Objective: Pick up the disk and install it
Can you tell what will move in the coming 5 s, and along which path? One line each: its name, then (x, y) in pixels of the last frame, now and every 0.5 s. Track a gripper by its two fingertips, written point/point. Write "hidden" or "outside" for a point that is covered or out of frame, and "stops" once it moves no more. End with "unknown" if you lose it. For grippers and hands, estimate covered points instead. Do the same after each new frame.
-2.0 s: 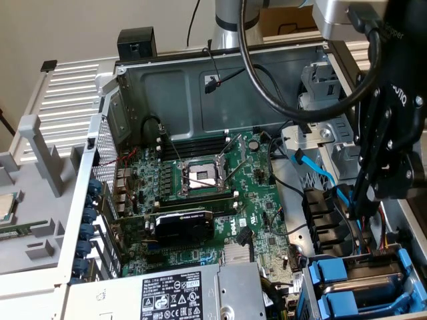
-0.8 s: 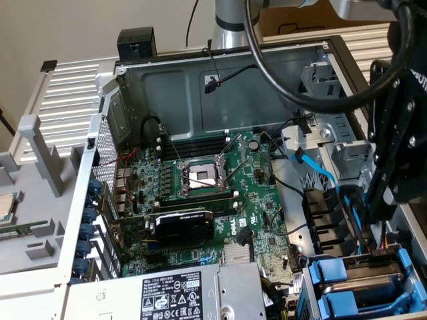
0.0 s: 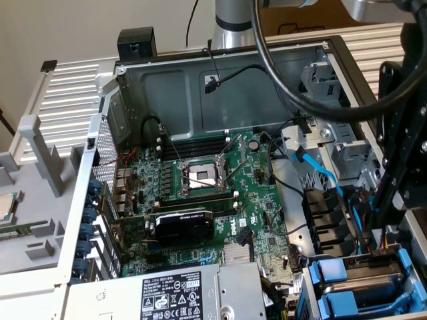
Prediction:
black robot gripper: (378, 221)/(380, 227) (379, 221)/(382, 227) (380, 220)/(383, 226) (382, 220)/(385, 226) (383, 219)/(386, 225) (384, 225)/(387, 231) (385, 230)/(389, 237) (384, 234)/(388, 241) (383, 236)/(386, 243) (381, 239)/(384, 246) (379, 241)/(382, 248)

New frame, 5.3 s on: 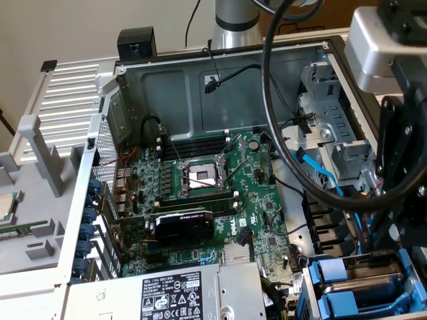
black robot gripper: (378, 243)/(381, 249) (375, 242)/(379, 249) (374, 243)/(378, 250) (374, 245)/(377, 252) (372, 249)/(375, 255) (370, 251)/(373, 258) (369, 252)/(372, 259) stops

